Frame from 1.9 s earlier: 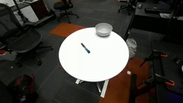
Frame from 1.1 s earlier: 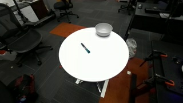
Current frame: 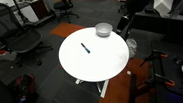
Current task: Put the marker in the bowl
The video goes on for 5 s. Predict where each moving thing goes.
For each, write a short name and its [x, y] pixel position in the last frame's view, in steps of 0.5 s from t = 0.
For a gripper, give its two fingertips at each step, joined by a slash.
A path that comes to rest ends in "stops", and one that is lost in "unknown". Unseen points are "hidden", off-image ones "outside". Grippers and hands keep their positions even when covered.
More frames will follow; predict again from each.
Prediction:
gripper: [124, 25]/[118, 34] [111, 29]/[101, 36] [101, 33]/[91, 39] [96, 37]/[87, 42] [91, 39]/[82, 44] [89, 41]/[80, 45] [88, 42]/[79, 46] [89, 43]/[81, 47] [89, 45]/[82, 48] [87, 47]/[85, 48] [86, 47]/[84, 48]

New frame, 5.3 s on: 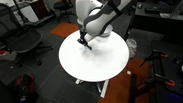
teal marker: [87, 45] [96, 42] [106, 38] [112, 37] [116, 37] [117, 37] [117, 39] [116, 41] stops
gripper: [87, 44]/[85, 45] [95, 41]/[94, 42] [105, 38]/[104, 39] [112, 37]/[111, 38] [117, 35]/[115, 36] [118, 37]/[116, 38] [118, 39]/[116, 39] [117, 41]/[115, 41] [118, 39]/[112, 41] [119, 34]/[110, 37] [122, 29]/[113, 32]

